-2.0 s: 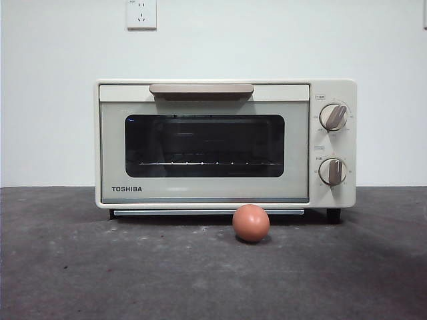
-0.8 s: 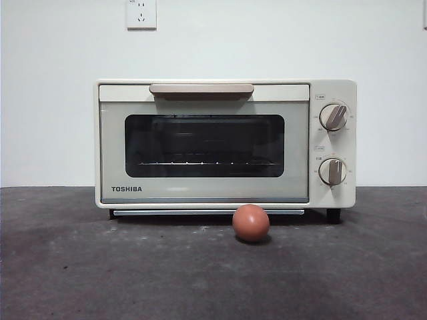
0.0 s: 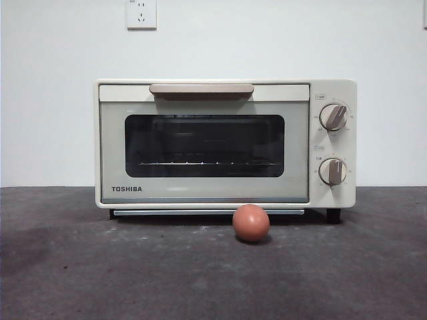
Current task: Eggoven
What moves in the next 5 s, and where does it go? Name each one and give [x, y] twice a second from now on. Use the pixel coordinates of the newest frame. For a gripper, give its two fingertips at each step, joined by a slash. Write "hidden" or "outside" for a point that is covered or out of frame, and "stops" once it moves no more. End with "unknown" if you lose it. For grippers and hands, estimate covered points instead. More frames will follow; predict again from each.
brown egg: [251, 223] [251, 223] [251, 223] [251, 223] [251, 223] [256, 221] [281, 135] [339, 7] hidden hidden hidden
left gripper: outside outside outside outside outside outside outside [143, 47]/[146, 41] [179, 73]/[182, 68] [190, 89]/[194, 85] [202, 101]/[207, 97]
right gripper: outside [344, 4]/[373, 48] [240, 136]/[282, 149] [226, 202]/[269, 207] [229, 222]/[268, 225] [234, 230]/[271, 231] [254, 143]/[293, 151] [306, 12]/[344, 36] outside outside outside

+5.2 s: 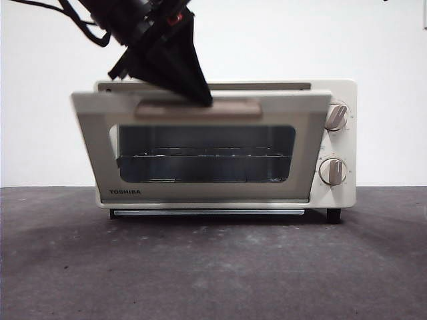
brown egg: hidden [356, 3] [266, 64] [234, 123] [228, 146] [225, 157] stops
oven door with glass window: [202, 146] [197, 225] stops
left gripper: [207, 106]/[212, 102] [203, 97]/[210, 92] outside [1, 3]/[3, 1] outside outside outside outside outside [21, 97]/[26, 90] [54, 213]/[59, 206]
right gripper: outside [325, 1]/[363, 13] [240, 68]/[274, 85] [214, 127]/[244, 138] [208, 152]/[238, 161] [205, 163]/[236, 171] [202, 159]/[237, 169] [202, 152]/[238, 163] [233, 75]/[274, 91] [265, 0]/[309, 21] outside

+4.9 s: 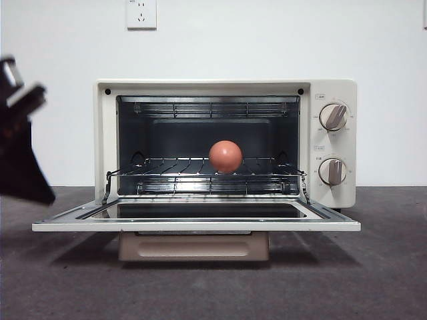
brown egg: [225, 157] [226, 156] [226, 141] [226, 149] stops
oven door with glass window: [197, 224] [198, 223] [204, 152] [205, 143] stops
left gripper: [50, 204]/[55, 197] [72, 246]/[77, 239] [112, 173]/[114, 168] [121, 131]/[122, 126] [117, 87]/[119, 83] [43, 27]/[48, 21] [3, 24]/[8, 18] [3, 25]/[8, 19] [4, 26]/[9, 19] outside outside
right gripper: outside outside outside outside outside outside [316, 15]/[325, 22] [307, 26]/[315, 32] [315, 20]/[323, 26] stops

